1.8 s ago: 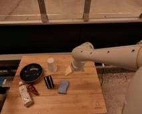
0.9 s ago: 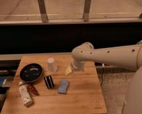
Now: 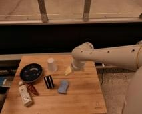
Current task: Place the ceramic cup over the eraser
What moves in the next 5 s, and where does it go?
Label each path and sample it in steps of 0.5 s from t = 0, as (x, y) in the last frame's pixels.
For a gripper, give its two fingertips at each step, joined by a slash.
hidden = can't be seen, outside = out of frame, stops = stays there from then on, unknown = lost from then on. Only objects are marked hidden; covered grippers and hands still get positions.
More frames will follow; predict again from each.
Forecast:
robot's right gripper: (67, 75)/(81, 71) (66, 74)/(80, 69) (60, 68)/(73, 62) (53, 64)/(65, 56) (51, 64)/(62, 56) (48, 64)/(59, 56) (47, 65)/(57, 57) (47, 66)/(56, 58) (45, 67)/(54, 59) (48, 66)/(52, 62) (51, 63)/(51, 63)

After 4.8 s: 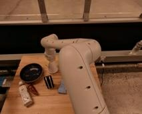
white cup: (53, 66) (56, 63) (60, 60) (56, 61) (51, 63) (49, 67) (47, 72) (47, 74) (48, 75) (49, 76) (47, 77)
robot's right gripper: (49, 65)/(51, 63) (53, 60)/(53, 60) (58, 56)/(58, 56) (56, 57)/(56, 57) (48, 59)/(49, 58) (46, 62)/(47, 61) (45, 67)/(46, 66) (45, 69)/(46, 69) (48, 69)/(49, 69) (48, 71)/(49, 70) (46, 72)/(47, 71)

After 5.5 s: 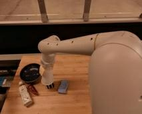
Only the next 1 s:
robot's right gripper: (45, 74)/(48, 71) (41, 76)/(51, 68) (40, 77)/(52, 67)

